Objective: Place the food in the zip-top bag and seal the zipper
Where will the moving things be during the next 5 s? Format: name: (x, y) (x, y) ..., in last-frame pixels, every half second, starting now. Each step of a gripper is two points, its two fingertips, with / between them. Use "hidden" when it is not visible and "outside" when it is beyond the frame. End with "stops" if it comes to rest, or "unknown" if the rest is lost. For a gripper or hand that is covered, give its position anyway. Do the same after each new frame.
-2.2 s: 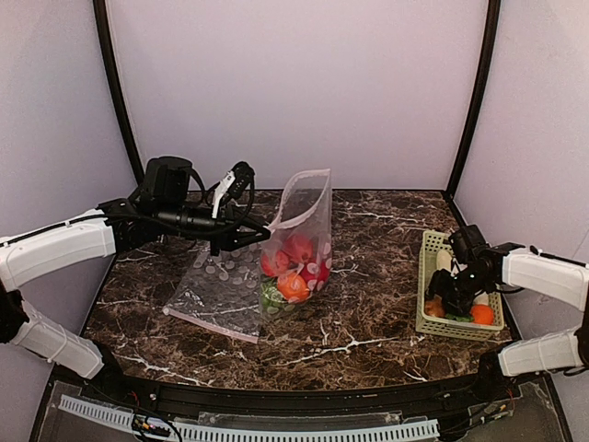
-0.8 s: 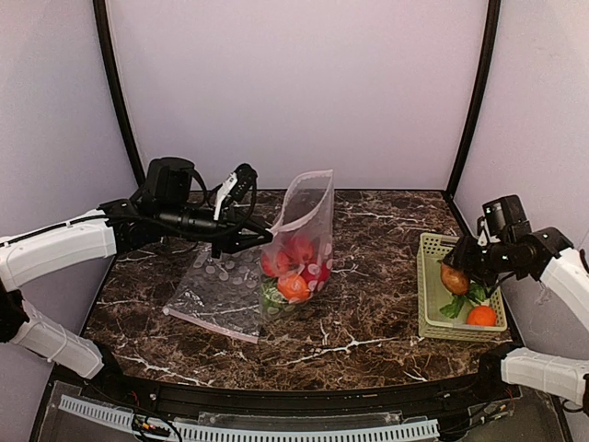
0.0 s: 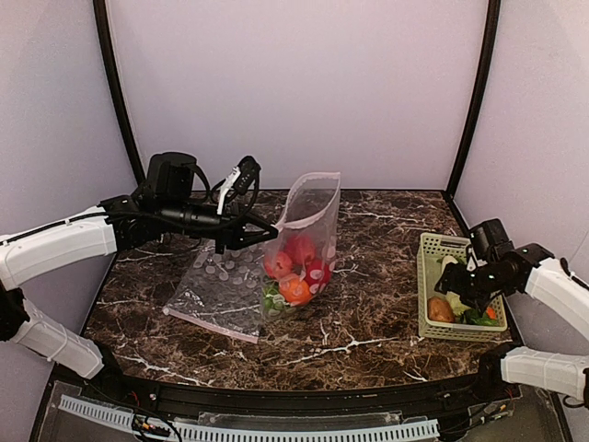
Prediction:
brown potato: (440, 309) (440, 310) (438, 311) (436, 311) (442, 294) (426, 247) (357, 204) (323, 188) (320, 211) (321, 254) (321, 265)
left gripper: (278, 235)/(277, 230) (277, 238)/(276, 232) (277, 238)/(276, 232) (276, 238)/(275, 232) (277, 238)/(276, 233) (284, 245)/(284, 240) (285, 244)/(284, 239) (285, 243)/(284, 238) (284, 242)/(283, 237) stops
right gripper: (456, 300)/(435, 288) (454, 295)/(434, 285) (449, 305)/(430, 296) (445, 314)/(427, 305) (450, 290)/(431, 283) (431, 241)/(416, 233) (348, 199)/(346, 193) (308, 185)/(311, 179) (306, 192)/(309, 185) (309, 196)/(311, 190) (355, 195)/(359, 190)

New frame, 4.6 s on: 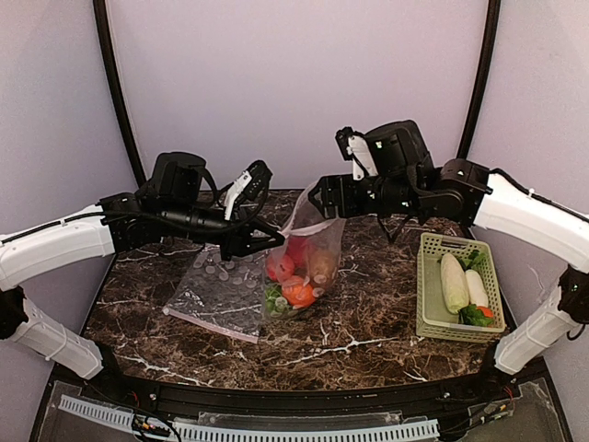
clear zip-top bag with pink zipper: (306, 253) (305, 249) (305, 248) (305, 248) (305, 248) (306, 248) (306, 245) (305, 252) (307, 259) (312, 263) (312, 264)
brown potato: (321, 265) (320, 264) (319, 263) (319, 264) (319, 264) (320, 265) (319, 264) (320, 266) (323, 271) (327, 276) (327, 276)
large white radish with leaves: (455, 285) (455, 285) (455, 285) (455, 285) (455, 285) (444, 281) (446, 276) (440, 229) (416, 175) (358, 136) (322, 117)
left gripper: (284, 241)/(283, 237) (280, 239)/(279, 234) (278, 237)/(277, 232) (278, 236)/(277, 232) (279, 236)/(279, 231) (281, 236)/(281, 231) (279, 229)/(278, 225) (282, 229)/(281, 225) (288, 235)/(287, 230) (296, 243)/(295, 238) (297, 241)/(296, 237)
right gripper: (309, 197)/(312, 192) (373, 195)/(376, 189) (433, 253)/(424, 248) (459, 279)/(438, 270) (462, 278)/(443, 270) (455, 285)/(434, 279) (456, 280)/(435, 274) (440, 234)/(432, 229) (405, 181)/(410, 176) (346, 145)/(351, 142) (307, 131)/(312, 128)

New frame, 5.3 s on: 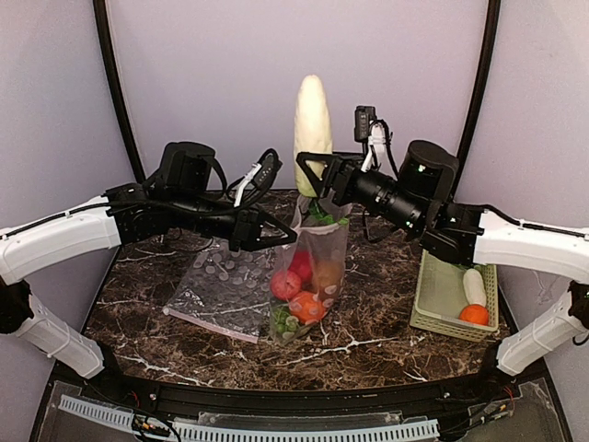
clear zip-top bag with pink zipper: (310, 265) (309, 265) (310, 268) (312, 267) (312, 266) (311, 263) (310, 263) (310, 263) (316, 243) (320, 237) (321, 252)
brown potato: (327, 276) (326, 275) (327, 285) (330, 282) (330, 282) (329, 282) (328, 283) (328, 284) (336, 266) (341, 264) (339, 283)
large white radish with leaves: (313, 142) (322, 172) (314, 207) (319, 238) (320, 244) (320, 243) (319, 243) (318, 244) (327, 226) (333, 222) (336, 239)
left gripper: (296, 239)/(295, 234) (292, 235)/(291, 231) (292, 243)/(291, 238) (290, 250)/(289, 245) (290, 251)/(289, 247) (285, 246)/(285, 241) (284, 244)/(284, 240) (284, 244)/(283, 239) (278, 231)/(277, 226) (274, 226)/(273, 222) (274, 247)/(273, 242)
right gripper: (297, 158)/(303, 156) (309, 196)/(314, 194) (307, 225)/(315, 219) (318, 202)/(324, 196) (329, 194)/(334, 189) (352, 196)/(355, 191) (347, 201)/(350, 197) (345, 208)/(348, 203) (351, 191)/(353, 187) (357, 190)/(359, 186) (361, 211)/(363, 208)

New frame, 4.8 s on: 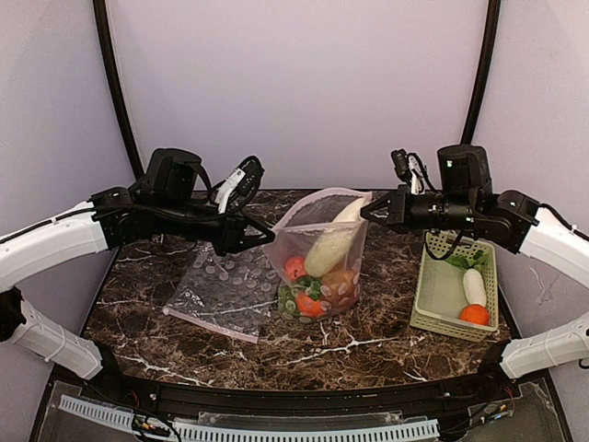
clear zip-top bag with pink zipper: (319, 253) (323, 251) (322, 250) (323, 250) (326, 252) (322, 262) (316, 274) (317, 276) (321, 279) stops
brown potato: (338, 285) (341, 281) (340, 280) (340, 279) (341, 280) (338, 284) (333, 289) (333, 292) (332, 302) (330, 310) (328, 310)
large white radish with leaves: (335, 240) (338, 238) (337, 237) (336, 235) (339, 238) (335, 246) (329, 255) (331, 257) (338, 266) (343, 272) (343, 273)
left gripper: (275, 238)/(274, 233) (274, 260)/(272, 254) (275, 249)/(274, 244) (275, 238)/(274, 234) (277, 241)/(276, 236) (278, 248)/(277, 244) (277, 256)/(276, 252) (276, 259)/(275, 254) (275, 254)/(274, 250) (275, 249)/(274, 245) (276, 246)/(275, 242)
right gripper: (360, 214)/(362, 210) (363, 208)/(365, 204) (360, 207)/(362, 203) (360, 206)/(362, 202) (354, 179)/(356, 174) (319, 199)/(322, 189) (277, 236)/(280, 220) (271, 243)/(273, 234) (272, 242)/(273, 237) (274, 239)/(275, 234) (275, 237)/(276, 232)

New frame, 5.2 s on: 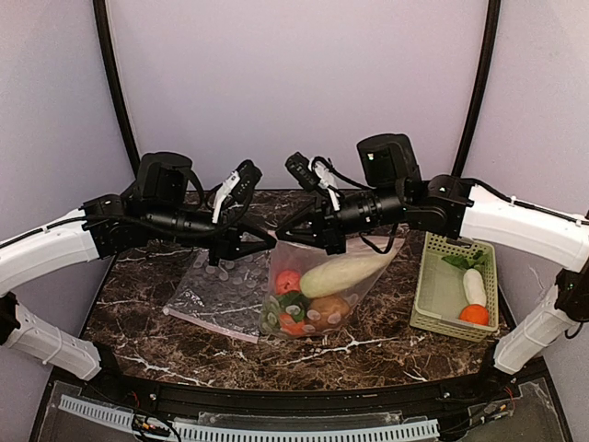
clear zip-top bag with pink zipper: (321, 280) (319, 280) (322, 281) (326, 283) (326, 285) (325, 285) (325, 285) (327, 285) (328, 286) stops
brown potato: (328, 310) (325, 313) (328, 314) (333, 315) (333, 316) (332, 316) (333, 315) (338, 315) (340, 316) stops
left gripper: (276, 245)/(275, 240) (277, 241)/(276, 237) (272, 240)/(270, 228) (280, 243)/(278, 229) (294, 241)/(294, 236) (299, 238)/(298, 234) (296, 235)/(295, 231) (296, 233)/(295, 229) (297, 234)/(296, 230) (290, 244)/(287, 225) (300, 259)/(298, 251)
right gripper: (276, 236)/(277, 231) (281, 233)/(282, 229) (296, 231)/(297, 227) (306, 233)/(306, 229) (301, 238)/(302, 234) (299, 240)/(300, 235) (297, 237)/(298, 233) (298, 236)/(299, 231) (300, 237)/(301, 233) (306, 242)/(307, 237) (307, 237)/(308, 233)

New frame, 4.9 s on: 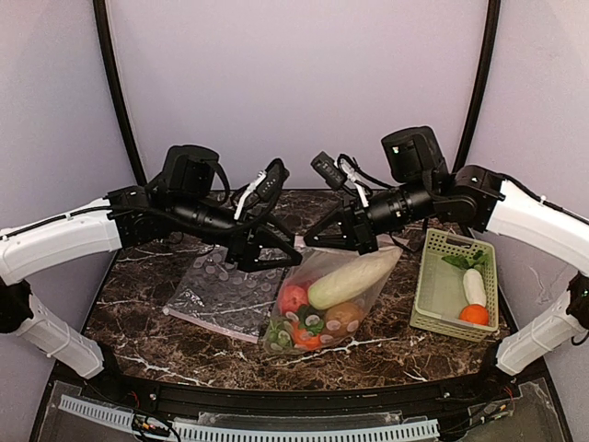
clear zip-top bag with pink zipper: (330, 289) (329, 289) (326, 290) (324, 292) (322, 295) (322, 297) (322, 297) (322, 297) (320, 295) (317, 293) (315, 290)
brown potato: (343, 318) (341, 320) (338, 321) (335, 323) (333, 328) (332, 329) (332, 330) (332, 330) (327, 331) (323, 329) (317, 328)
large white radish with leaves: (351, 280) (348, 281) (346, 282) (345, 284) (344, 288) (345, 291) (345, 292) (345, 293) (342, 292) (340, 291) (338, 290)
left gripper: (301, 261)/(299, 252) (298, 254)/(296, 248) (291, 252)/(290, 247) (285, 255)/(284, 250) (283, 260)/(282, 255) (284, 263)/(283, 258) (284, 262)/(283, 257) (284, 261)/(283, 257) (280, 255)/(279, 250) (277, 248)/(276, 243) (271, 242)/(271, 237)
right gripper: (304, 241)/(305, 237) (317, 226)/(317, 221) (344, 230)/(343, 223) (358, 230)/(360, 216) (303, 240)/(307, 224) (289, 248)/(291, 239) (288, 251)/(288, 244) (286, 252)/(286, 248) (281, 247)/(282, 242) (278, 240)/(279, 236) (286, 239)/(287, 234)

